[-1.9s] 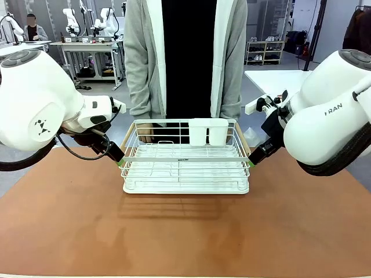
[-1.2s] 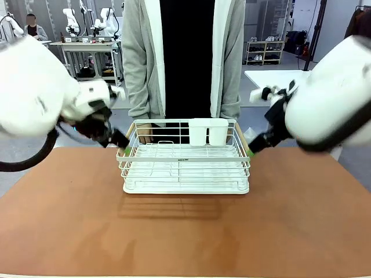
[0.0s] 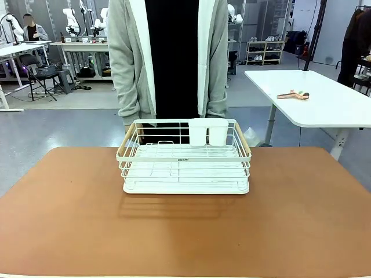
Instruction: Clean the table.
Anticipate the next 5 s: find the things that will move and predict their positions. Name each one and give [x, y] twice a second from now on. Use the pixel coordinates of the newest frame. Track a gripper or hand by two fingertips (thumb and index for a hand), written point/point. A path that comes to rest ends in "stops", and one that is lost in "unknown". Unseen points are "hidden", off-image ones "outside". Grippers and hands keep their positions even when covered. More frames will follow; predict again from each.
lint roller with peach handle: [294, 95] [294, 95] [294, 95] [294, 95] [297, 84] [279, 73] [233, 77] [265, 86] [289, 101] [285, 99] [280, 97]
hand on the left: [141, 139]/[137, 144] [146, 139]/[143, 144] [169, 142]/[163, 148] [205, 130]/[202, 137] [203, 128]/[199, 135] [175, 132]/[171, 139] [133, 138]/[129, 143] [152, 137]/[150, 142] [158, 138]/[154, 143] [154, 138]/[151, 144] [151, 139]/[147, 144]
hand on the right: [210, 133]/[213, 140] [210, 126]/[213, 133] [259, 90]/[264, 91] [281, 92]/[291, 93] [294, 80]/[300, 82] [285, 66]/[286, 71] [241, 73]/[237, 82] [278, 79]/[271, 90] [299, 93]/[292, 104] [294, 91]/[287, 102] [289, 90]/[283, 101]
robot's right gripper: outside outside outside outside outside outside outside outside outside outside outside/[367, 73]

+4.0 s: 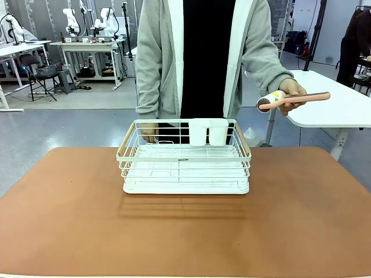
white wire dish rack: [184, 156] [184, 156] [184, 156] [184, 156] [184, 156] [184, 156] [184, 156] [184, 156] [184, 156] [184, 156] [182, 149]
lint roller with peach handle: [289, 101] [285, 99] [280, 97] [281, 96] [292, 97] [296, 97] [296, 94] stops
hand on the left: [158, 138]/[154, 143] [154, 138]/[151, 144] [151, 139]/[147, 144] [150, 139]/[146, 144] [153, 140]/[149, 145] [154, 140]/[150, 145] [154, 140]/[150, 145] [152, 140]/[148, 145] [138, 138]/[133, 144] [127, 137]/[122, 146] [136, 134]/[127, 141]
hand on the right: [299, 93]/[292, 104] [294, 91]/[287, 102] [289, 90]/[283, 101] [291, 88]/[284, 99] [302, 89]/[295, 101] [306, 89]/[299, 102] [304, 86]/[298, 100] [305, 84]/[299, 99] [280, 112]/[273, 123] [245, 137]/[249, 144] [232, 136]/[243, 143]
robot's right gripper: outside outside outside/[367, 73] [335, 104]/[327, 69] [316, 104]/[310, 71] [310, 101]/[306, 77] [307, 93]/[306, 85] stops

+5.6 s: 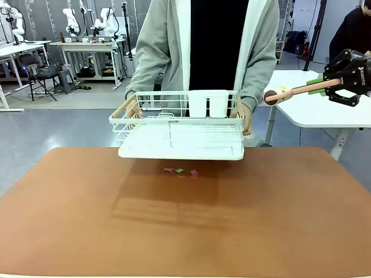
white wire dish rack: [179, 125] [183, 111] [175, 108] [172, 99] [177, 97] [185, 98] [186, 101] [187, 101] stops
lint roller with peach handle: [297, 93] [297, 93] [297, 93] [297, 93] [281, 105] [256, 126] [254, 135] [242, 153] [238, 155] [234, 160] [230, 165]
hand on the left: [140, 115]/[130, 122] [146, 105]/[134, 112] [141, 103]/[131, 111] [139, 96]/[131, 104] [144, 93]/[136, 101] [150, 92]/[144, 101] [152, 94]/[144, 103] stops
hand on the right: [231, 116]/[242, 127] [228, 109]/[239, 118] [220, 107]/[227, 116] [210, 97]/[218, 105] [214, 95]/[222, 103] [222, 96]/[228, 104] [223, 97]/[231, 105] stops
robot's right gripper: [309, 92]/[308, 85] [309, 92]/[308, 85] [309, 92]/[308, 85] [309, 92]/[308, 85] [307, 95]/[303, 89] [266, 119]/[263, 114] [264, 130]/[261, 125] [263, 131]/[260, 127] [249, 149]/[247, 145] [243, 156]/[241, 152] [240, 161]/[238, 157]

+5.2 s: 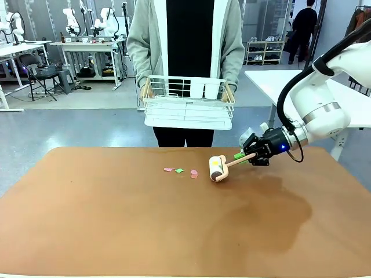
white wire dish rack: [189, 103] [189, 103] [189, 103] [189, 103] [190, 104] [190, 104] [189, 104] [189, 104] [191, 105] [189, 113] [181, 131]
lint roller with peach handle: [228, 167] [225, 167] [188, 166] [161, 168] [155, 153] [215, 140] [295, 146] [341, 154] stops
pink paper scrap: [194, 172] [194, 172] [174, 163] [150, 162] [142, 147] [194, 138] [273, 149] [322, 159] stops
coral red paper scrap: [194, 177] [194, 177] [172, 167] hidden hidden hidden hidden hidden hidden hidden hidden
hand on the left: [154, 96]/[146, 104] [154, 96]/[146, 104] [154, 96]/[146, 104] [154, 97]/[146, 105] [155, 97]/[147, 105] [155, 97]/[147, 105] [155, 97]/[147, 105] [155, 97]/[147, 105] [156, 98]/[148, 106] [152, 104]/[144, 113] [139, 120]/[130, 129]
hand on the right: [223, 100]/[231, 107] [223, 100]/[231, 107] [223, 100]/[231, 107] outside outside [225, 101]/[232, 108] [224, 102]/[232, 108] [224, 103]/[232, 109] [226, 103]/[234, 109] [229, 107]/[236, 115] [229, 120]/[237, 129]
robot's right gripper: [238, 163]/[236, 159] [234, 162]/[232, 158] [203, 164]/[200, 159] [164, 167]/[161, 163] [164, 158]/[161, 153] [217, 129]/[214, 124] [326, 138]/[318, 134] [344, 146]/[335, 144] [352, 143]/[343, 141] stops

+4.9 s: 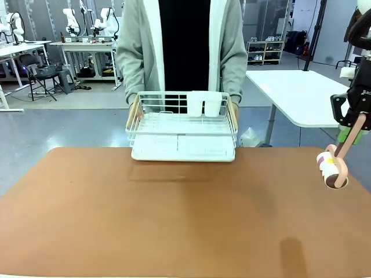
white wire dish rack: [182, 126] [178, 151] [177, 155] stops
lint roller with peach handle: [340, 156] [340, 156] [340, 156] [340, 156] [339, 155] [332, 145] [312, 138] [296, 145] [288, 151] [286, 158] [286, 167]
pink paper scrap: [321, 160] [321, 160] [321, 160] [321, 160] [320, 159] [328, 152] [314, 146] [299, 151] [290, 157] [287, 163] [288, 165]
coral red paper scrap: hidden hidden hidden hidden hidden [328, 153] [306, 146] [291, 151] [283, 157] [280, 163] [281, 165]
hand on the left: [142, 115]/[133, 125] [128, 140]/[118, 145] [134, 139]/[127, 144] [148, 135]/[145, 141] [156, 134]/[153, 139] [151, 132]/[146, 136] [148, 132]/[145, 138] stops
hand on the right: [228, 116]/[236, 126] [234, 136]/[243, 144] [234, 136]/[240, 143] [234, 133]/[237, 139] [234, 133]/[237, 138] [230, 133]/[231, 139] [215, 131]/[217, 138] stops
robot's right gripper: [352, 143]/[342, 141] [352, 143]/[342, 141] [352, 143]/[342, 141] [352, 143]/[342, 141] [352, 143]/[342, 141] [344, 134]/[336, 131] [318, 129]/[315, 125] [303, 142]/[301, 138] [296, 146]/[295, 141] [292, 154]/[291, 148] [301, 169]/[295, 156]

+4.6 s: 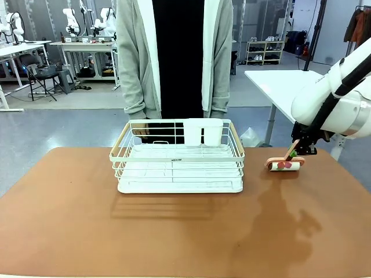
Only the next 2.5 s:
lint roller with peach handle: [286, 159] [286, 168] [286, 172] stops
robot's right gripper: [294, 157]/[291, 148] [304, 172]/[297, 156] [312, 175]/[301, 155] [313, 172]/[303, 152] stops

